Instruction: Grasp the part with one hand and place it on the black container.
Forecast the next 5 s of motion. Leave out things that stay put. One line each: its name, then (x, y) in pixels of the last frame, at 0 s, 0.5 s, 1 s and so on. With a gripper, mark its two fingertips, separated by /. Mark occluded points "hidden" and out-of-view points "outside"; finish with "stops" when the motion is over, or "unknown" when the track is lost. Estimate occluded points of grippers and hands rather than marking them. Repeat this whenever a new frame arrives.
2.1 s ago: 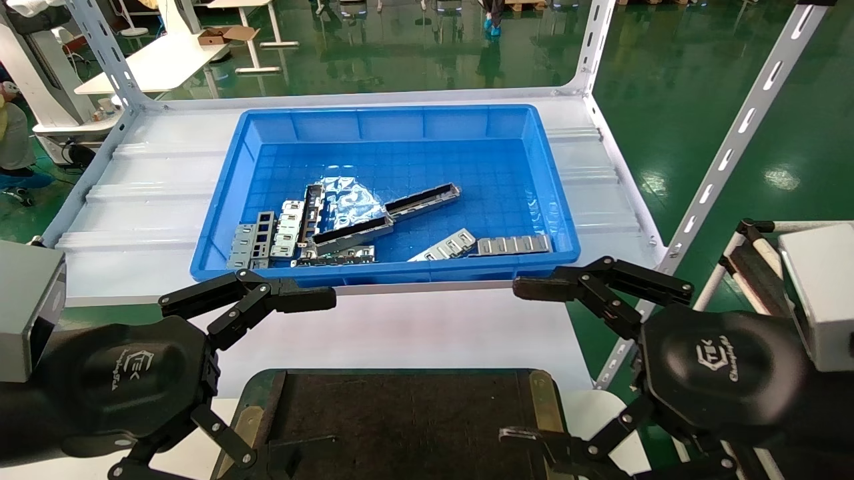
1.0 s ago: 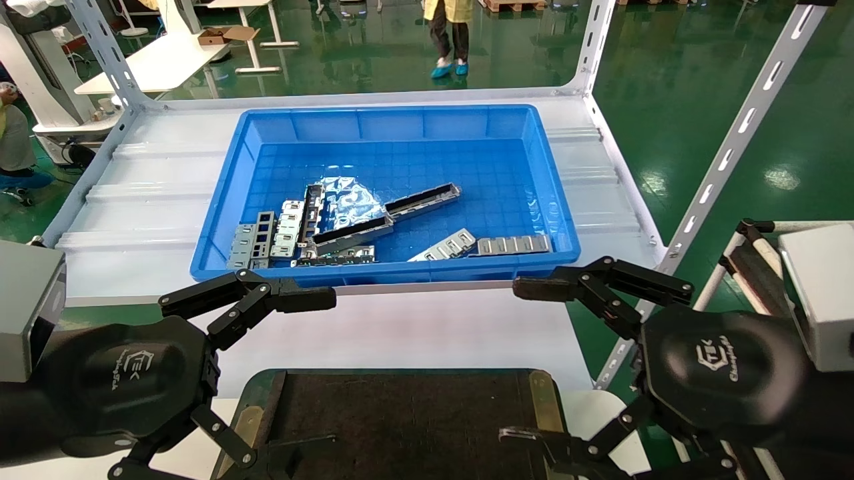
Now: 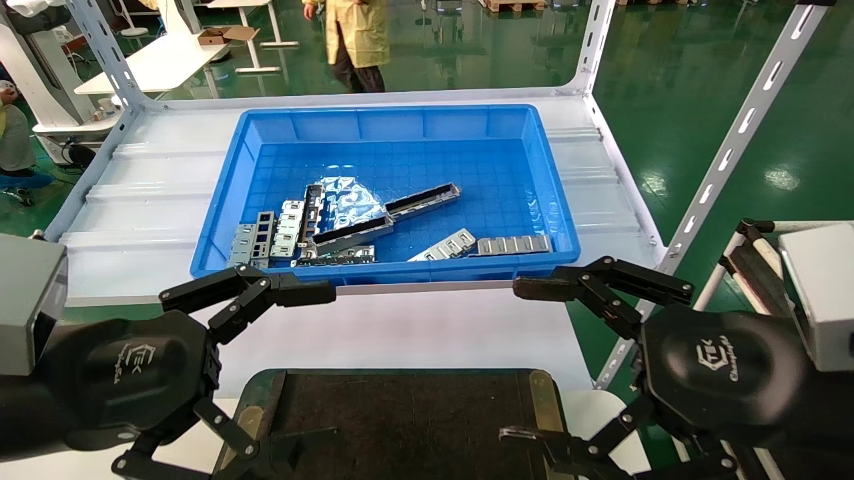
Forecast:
long metal cage part: (423, 201) (423, 201) (423, 201) (423, 201) (423, 201) (423, 201) (423, 201) (419, 194) (416, 187) (423, 166) (448, 124)
robot's left gripper: (329, 407)/(324, 298) (365, 332)/(346, 249) (402, 253)/(373, 195) (424, 217)/(393, 173) (428, 209)/(397, 170) (417, 211)/(385, 176) (413, 217)/(382, 184) (408, 217)/(384, 192) (403, 209)/(392, 198) (410, 175)/(402, 166) (430, 144)/(421, 133)
robot's right gripper: (557, 423)/(558, 307) (557, 423)/(558, 307) (557, 423)/(558, 307) (557, 423)/(558, 307) (557, 423)/(558, 307) (557, 423)/(558, 307) (554, 420)/(556, 309) (543, 401)/(546, 320) (535, 375)/(536, 340) (533, 361)/(534, 353) (533, 360)/(534, 354)

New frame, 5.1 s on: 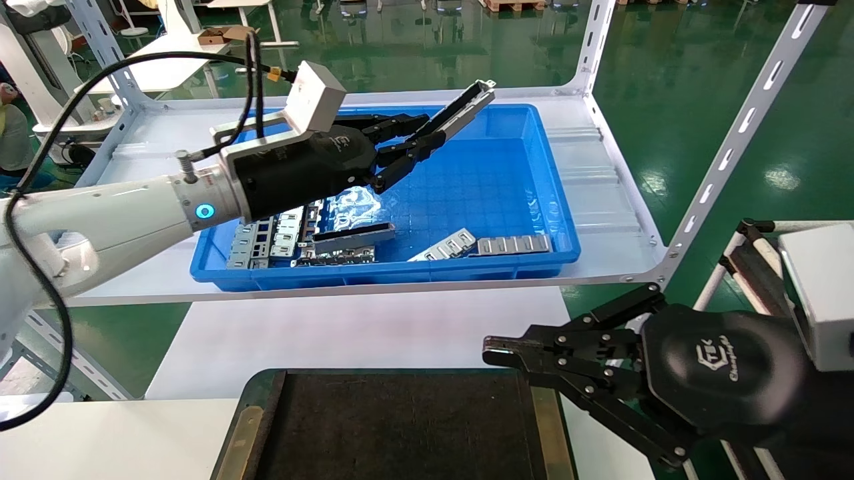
long metal cage part: (452, 116) (473, 222) (463, 342) (434, 387) (434, 392) (437, 396) (444, 411) (442, 414) (441, 417) (443, 421) (446, 424)
robot's left gripper: (432, 146)/(424, 136) (439, 229)/(433, 215) (431, 361)/(425, 346) (418, 405)/(410, 394) (421, 413)/(411, 406) (434, 414)/(424, 410) (443, 428)/(432, 426) (444, 432)/(433, 430) (441, 438)/(430, 437) (440, 440)/(427, 439) (445, 430)/(421, 427)
robot's right gripper: (533, 360)/(534, 354) (533, 360)/(534, 354) (533, 360)/(534, 354) (533, 360)/(534, 354) (533, 360)/(534, 354) (533, 360)/(534, 354) (533, 360)/(534, 354) (533, 360)/(534, 354) (533, 360)/(534, 354) (533, 362)/(534, 352) (535, 379)/(537, 337)

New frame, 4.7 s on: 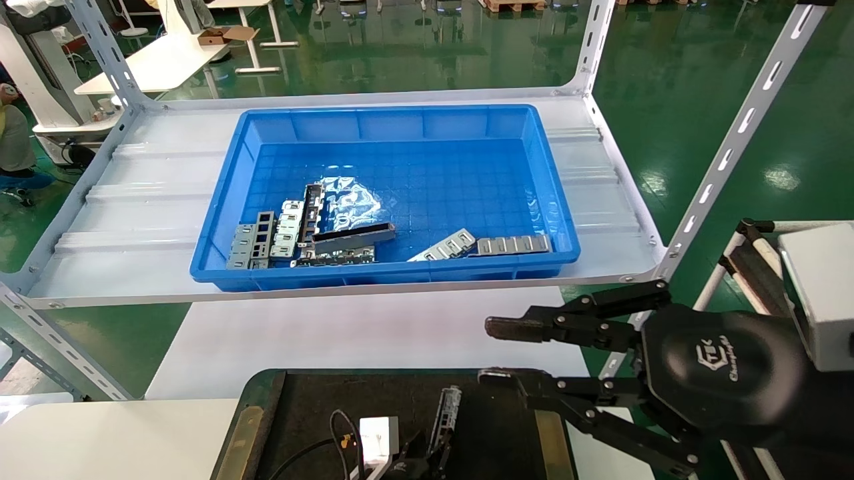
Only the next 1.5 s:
robot's left gripper: (442, 438)/(426, 437) (446, 422)/(415, 418) (445, 414)/(404, 397) (424, 428)/(386, 393)
robot's right gripper: (534, 366)/(534, 348) (539, 390)/(541, 328) (551, 415)/(553, 312) (557, 423)/(558, 307)

